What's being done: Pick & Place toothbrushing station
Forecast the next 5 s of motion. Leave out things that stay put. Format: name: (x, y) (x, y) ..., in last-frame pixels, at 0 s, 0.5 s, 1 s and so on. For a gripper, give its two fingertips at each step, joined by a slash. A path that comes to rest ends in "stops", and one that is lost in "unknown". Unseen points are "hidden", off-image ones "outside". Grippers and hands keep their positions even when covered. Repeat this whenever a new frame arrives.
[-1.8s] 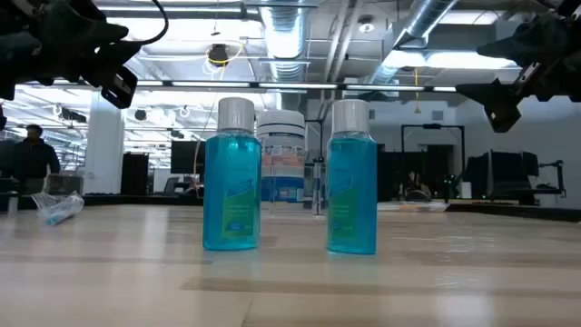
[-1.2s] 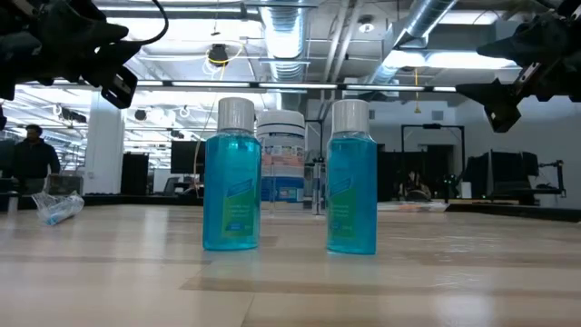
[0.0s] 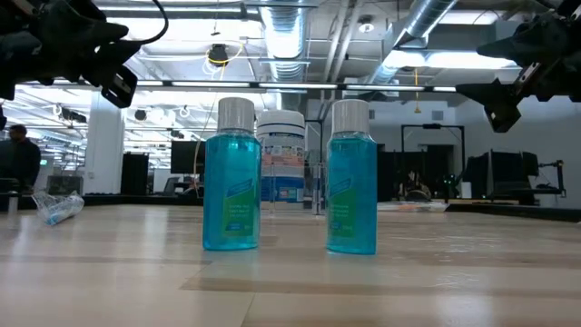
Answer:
robot's left gripper: (140, 45)/(129, 33) (139, 7)/outside outside outside outside outside outside (253, 10)/outside (250, 40)/(245, 24) (253, 74)/(247, 42) (234, 85)/(232, 49)
robot's right gripper: (474, 56)/(455, 89) (463, 39)/(449, 72) outside/(473, 16) outside/(486, 10) outside outside outside outside outside/(391, 2) outside/(383, 4) outside/(384, 7)

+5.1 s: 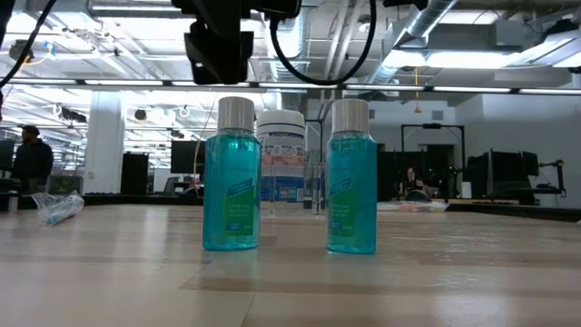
blue mouthwash bottle with white cap: (232, 176) (232, 176) (232, 176) (232, 176) (232, 176) (232, 177) (249, 160) (290, 114) (261, 99) (269, 126) (284, 129)
robot's left gripper: (230, 79)/(230, 39) (234, 98)/(245, 64) (231, 110)/(246, 77) (235, 107)/(251, 73) (230, 133)/(248, 103) (226, 140)/(244, 109) (216, 142)/(226, 125) (270, 109)/(280, 98) (242, 81)/(248, 75) (255, 121)/(259, 115) (279, 115)/(283, 109)
robot's right gripper: outside/(383, 5) outside outside outside outside outside outside outside outside stops

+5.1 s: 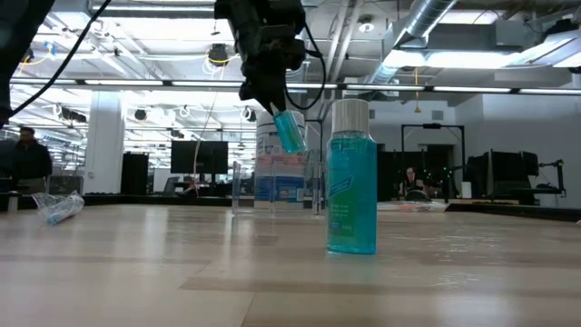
blue mouthwash bottle with white cap: (287, 128) (288, 141) (292, 161) (295, 170) (290, 173) (293, 177) (296, 180) (303, 181) (302, 183) stops
clear acrylic organizer: (293, 189) (293, 189) (293, 189) (293, 189) (292, 189) (293, 188) (295, 188) (305, 189) stops
robot's left gripper: (278, 116)/(281, 111) (278, 126)/(281, 121) (284, 148)/(287, 144) (287, 155)/(290, 151) (282, 158)/(283, 157) (286, 163)/(287, 162) (289, 168)/(289, 167) (297, 168)/(297, 166) (298, 167)/(299, 165) (307, 165)/(307, 163) (318, 145)/(319, 143)

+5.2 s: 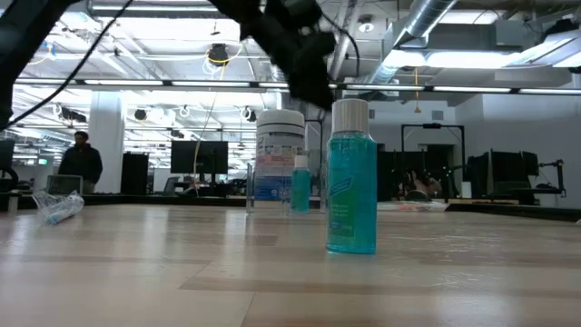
robot's left gripper: (332, 110)/(335, 106) outside outside outside outside outside outside outside stops
robot's right gripper: outside outside outside outside outside outside/(344, 21) (312, 29)/(335, 61) (328, 86)/(349, 110) (334, 85)/(353, 109) (355, 77)/(370, 105) (339, 81)/(358, 111)

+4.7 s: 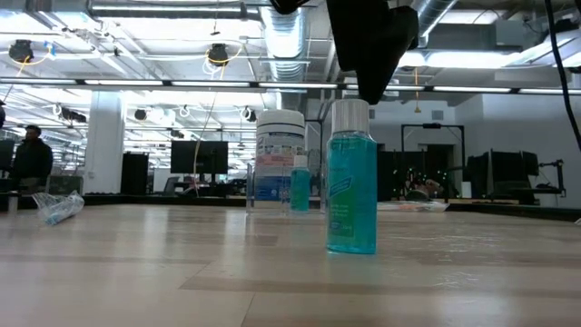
blue mouthwash bottle with white cap: (351, 179) (351, 179) (351, 179) (352, 179) (353, 179) (347, 174) (314, 149) (279, 111) (304, 95) (315, 106) (317, 115)
robot's right gripper: (352, 77)/(368, 105) (336, 86)/(355, 114) (342, 108)/(359, 129) (354, 124)/(368, 142) (351, 125)/(365, 142) (351, 131)/(358, 138) (343, 129)/(350, 136) (277, 73)/(285, 82) (310, 68)/(315, 74) (317, 89)/(322, 93) (319, 98)/(324, 101)

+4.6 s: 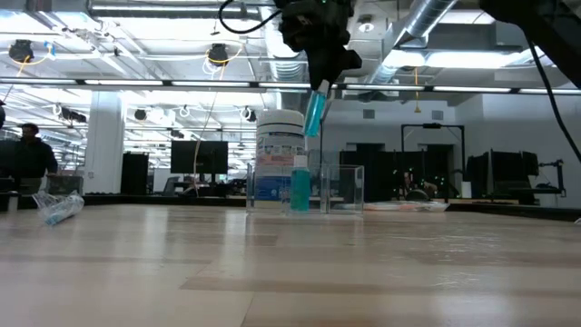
blue mouthwash bottle with white cap: (316, 109) (317, 117) (318, 125) (318, 134) (317, 144) (315, 154) (317, 166) (323, 178) (321, 179) (315, 183) (313, 184)
robot's right gripper: (318, 91)/(323, 95) (321, 101)/(326, 105) (322, 112)/(327, 115) (318, 113)/(324, 115) (315, 113)/(321, 116) (318, 130)/(324, 133) (312, 143)/(317, 146) (320, 159)/(326, 161) (318, 159)/(325, 161) (314, 156)/(328, 162) (312, 142)/(328, 148)

